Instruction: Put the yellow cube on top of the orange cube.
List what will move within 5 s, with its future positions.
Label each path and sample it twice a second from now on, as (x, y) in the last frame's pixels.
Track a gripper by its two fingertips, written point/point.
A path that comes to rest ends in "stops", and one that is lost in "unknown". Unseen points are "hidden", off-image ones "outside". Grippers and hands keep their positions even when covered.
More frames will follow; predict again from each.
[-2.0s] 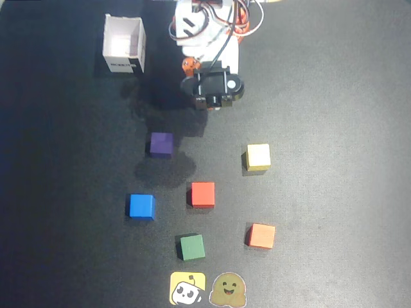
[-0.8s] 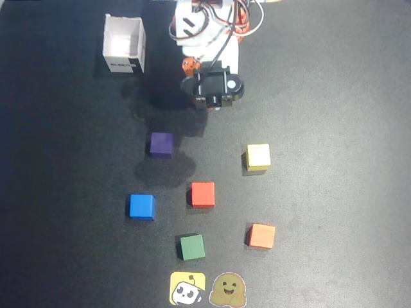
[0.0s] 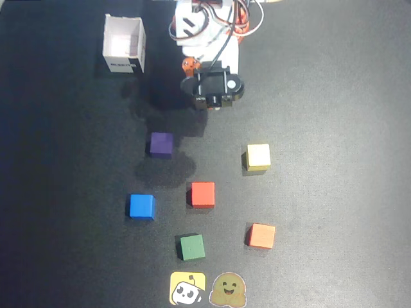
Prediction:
yellow cube: (258, 157) (258, 157) (258, 157) (258, 157) (258, 157) (258, 157) (258, 157) (258, 157) (259, 157) (256, 154) (247, 162)
gripper: (213, 105)/(213, 105) (213, 105)/(213, 105) (213, 105)/(213, 105) (213, 105)/(213, 105) (220, 109)/(210, 109) (249, 140)/(229, 141) (272, 153)/(251, 154) (275, 157)/(255, 158) (269, 152)/(253, 152) (264, 153)/(251, 152) (259, 169)/(244, 167)

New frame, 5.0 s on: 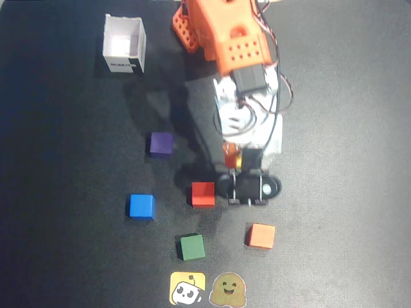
yellow cube: (247, 162) (259, 206) (261, 223) (260, 226) (259, 228) (265, 232) (263, 234) stops
gripper: (259, 169)/(244, 167) (269, 204)/(255, 203) (273, 221)/(259, 220) (272, 226)/(258, 225) (272, 227)/(258, 226) (277, 229)/(262, 228) (276, 231)/(261, 230) (280, 234)/(256, 232) (284, 225)/(259, 224) (252, 183)/(251, 183) (213, 148)/(213, 148)

